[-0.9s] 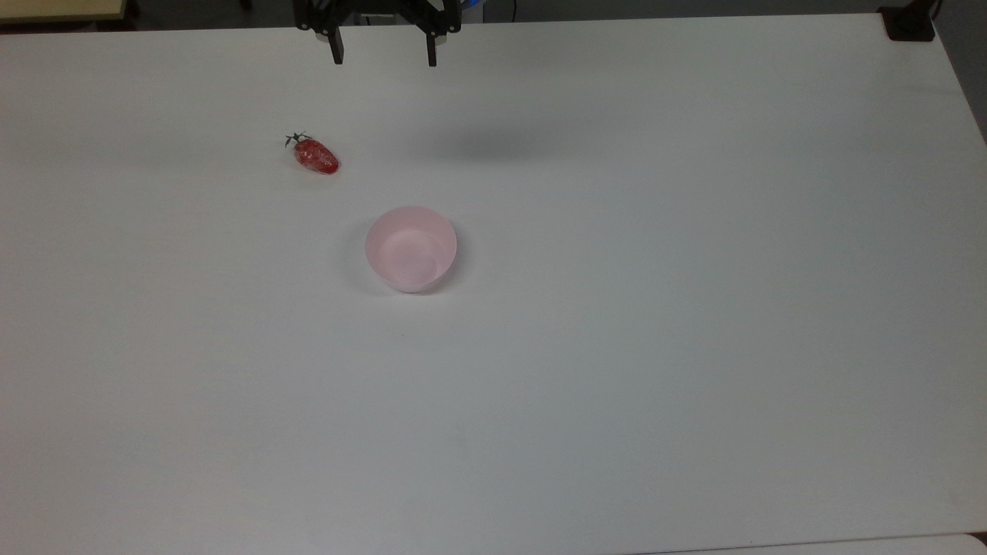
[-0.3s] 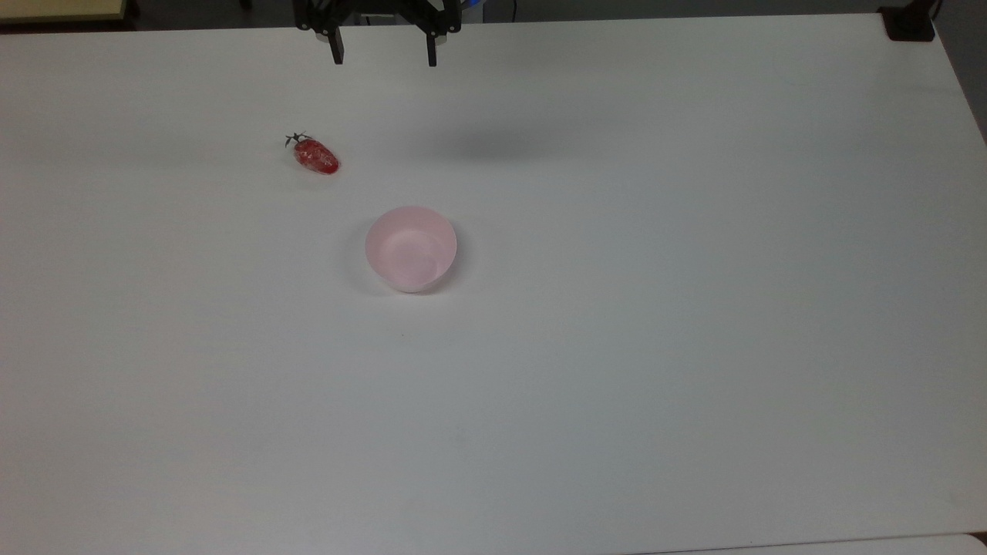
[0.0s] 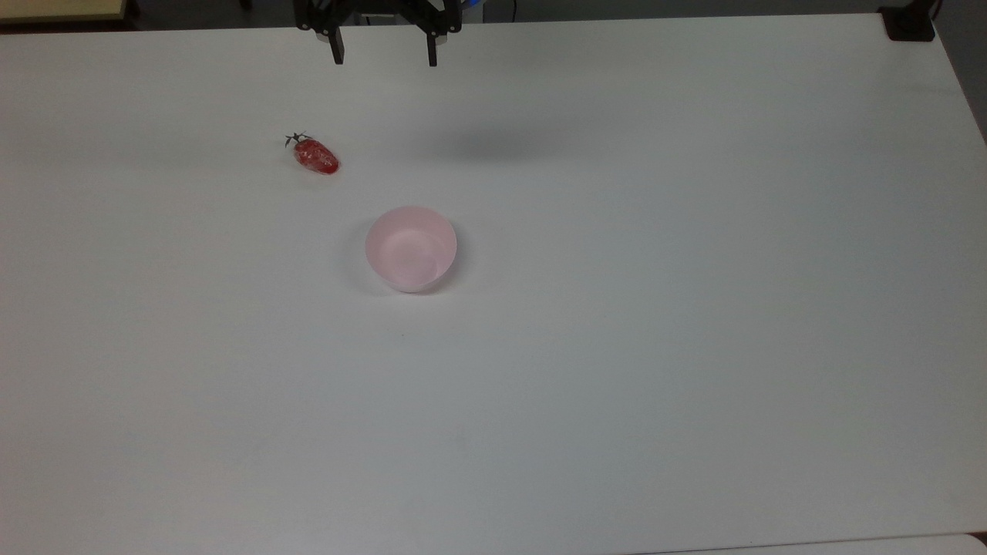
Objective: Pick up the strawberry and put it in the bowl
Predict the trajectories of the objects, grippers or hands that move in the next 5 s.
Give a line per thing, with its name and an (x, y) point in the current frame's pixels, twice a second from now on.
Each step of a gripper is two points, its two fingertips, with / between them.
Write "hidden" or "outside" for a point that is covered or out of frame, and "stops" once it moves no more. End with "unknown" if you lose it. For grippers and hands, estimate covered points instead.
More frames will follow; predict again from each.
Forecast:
red strawberry: (315, 154) (315, 154) (315, 154) (315, 154) (315, 154) (315, 154) (313, 154) (308, 154) (323, 177) (393, 234) (403, 254)
gripper: (343, 60)/(426, 61) (346, 60)/(429, 61) (341, 55)/(423, 51) (292, 43)/(367, 25) (286, 122)/(348, 100) (304, 171)/(355, 148) (313, 171)/(342, 158) (310, 170)/(333, 160) (305, 189)/(333, 182) (389, 247)/(417, 243) (385, 265)/(438, 265)

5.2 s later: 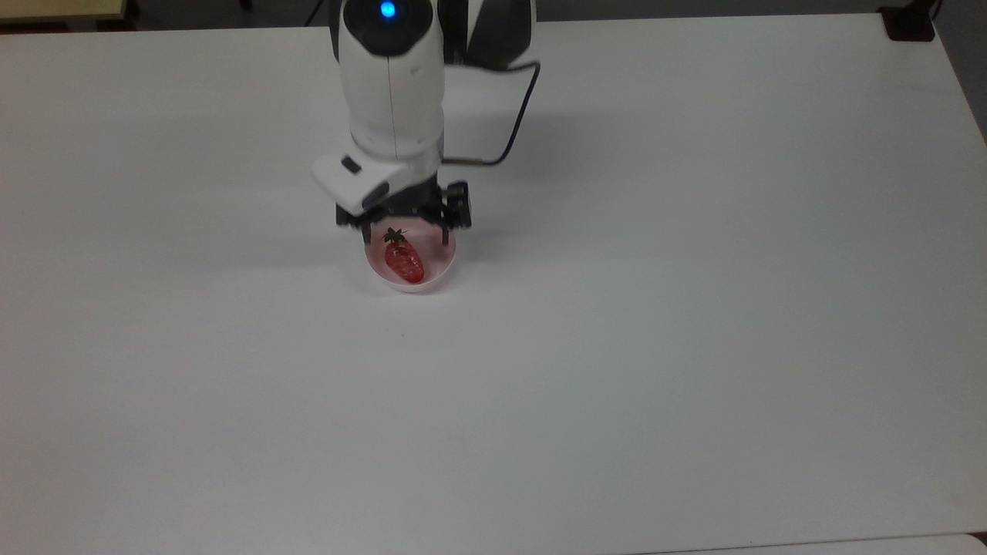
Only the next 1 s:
gripper: (375, 249)/(444, 250) (333, 45)/(416, 53) (304, 18)/(391, 25)

